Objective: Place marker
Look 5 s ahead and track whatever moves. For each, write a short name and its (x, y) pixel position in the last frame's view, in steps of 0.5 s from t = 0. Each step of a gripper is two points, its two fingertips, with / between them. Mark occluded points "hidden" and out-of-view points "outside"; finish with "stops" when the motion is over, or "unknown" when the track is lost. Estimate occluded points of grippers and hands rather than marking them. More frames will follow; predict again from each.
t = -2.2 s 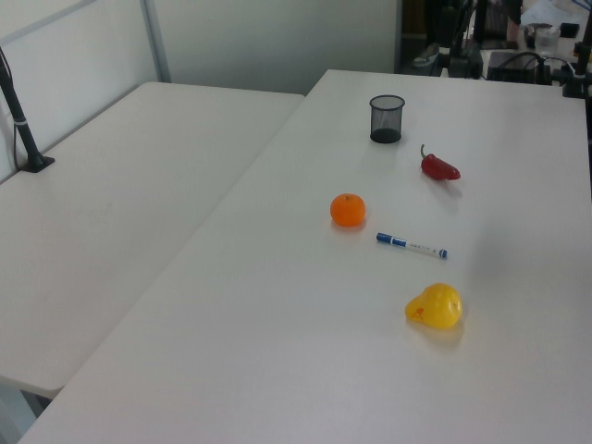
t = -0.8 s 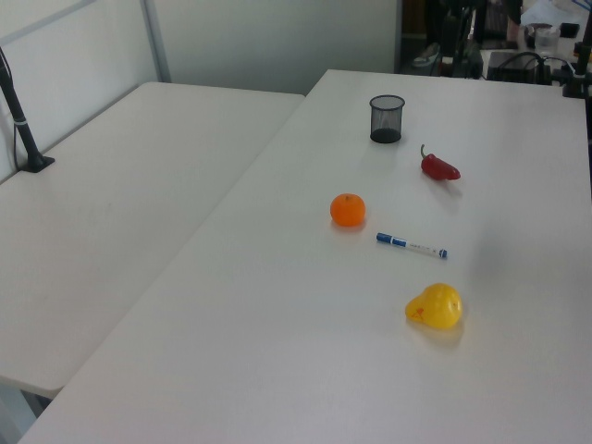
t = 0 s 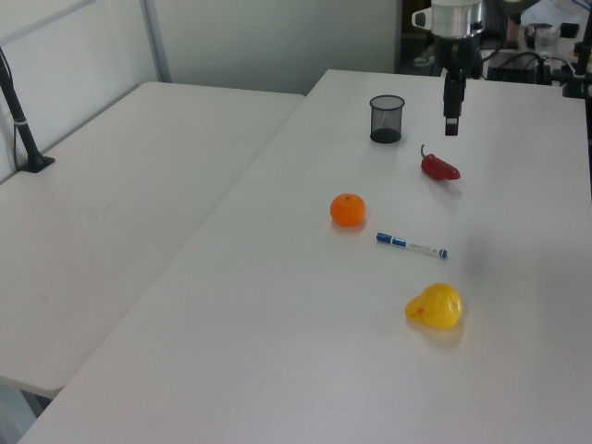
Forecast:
blue and white marker: (412, 245) (412, 245) (412, 245) (412, 245) (412, 245) (412, 245) (412, 245) (412, 245) (411, 239) (409, 201) (404, 138)
gripper: (455, 118)/(452, 135) (451, 144)/(444, 162) (436, 167)/(426, 186) (426, 197)/(416, 218) (420, 212)/(411, 233) (418, 226)/(411, 243) (418, 234)/(413, 247) (418, 243)/(415, 252) (417, 244)/(415, 248) (417, 207)/(415, 210) (408, 141)/(406, 144)

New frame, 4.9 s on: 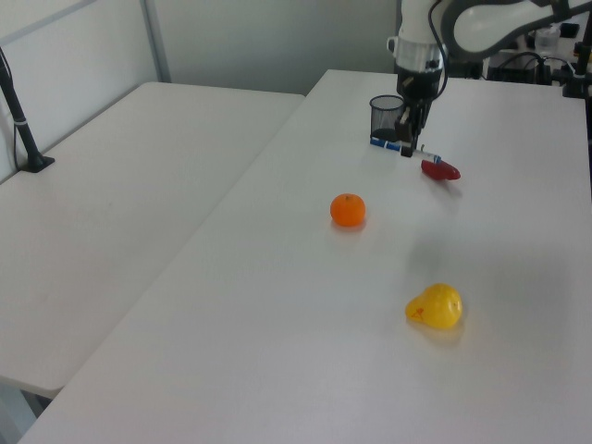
blue and white marker: (405, 150) (403, 102) (400, 66) (390, 46) (384, 35) (384, 42) (382, 57) (383, 69) (385, 81) (386, 89) (383, 110)
gripper: (410, 154)/(408, 157) (408, 107)/(405, 109) (410, 71)/(406, 73) (390, 51)/(386, 53) (386, 42)/(382, 44) (389, 51)/(384, 53) (385, 65)/(380, 67) (384, 77)/(380, 79) (389, 91)/(385, 92) (390, 91)/(384, 94) (398, 88)/(379, 97)

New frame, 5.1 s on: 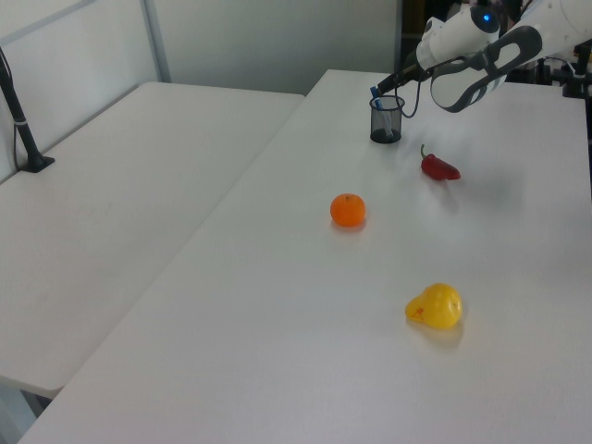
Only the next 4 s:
gripper: (399, 87)/(379, 97) (401, 86)/(379, 96) (427, 79)/(407, 93) (465, 57)/(447, 69) (492, 25)/(470, 33) (475, 25)/(451, 32) (463, 42)/(442, 53) (458, 53)/(446, 68) (459, 53)/(450, 69)

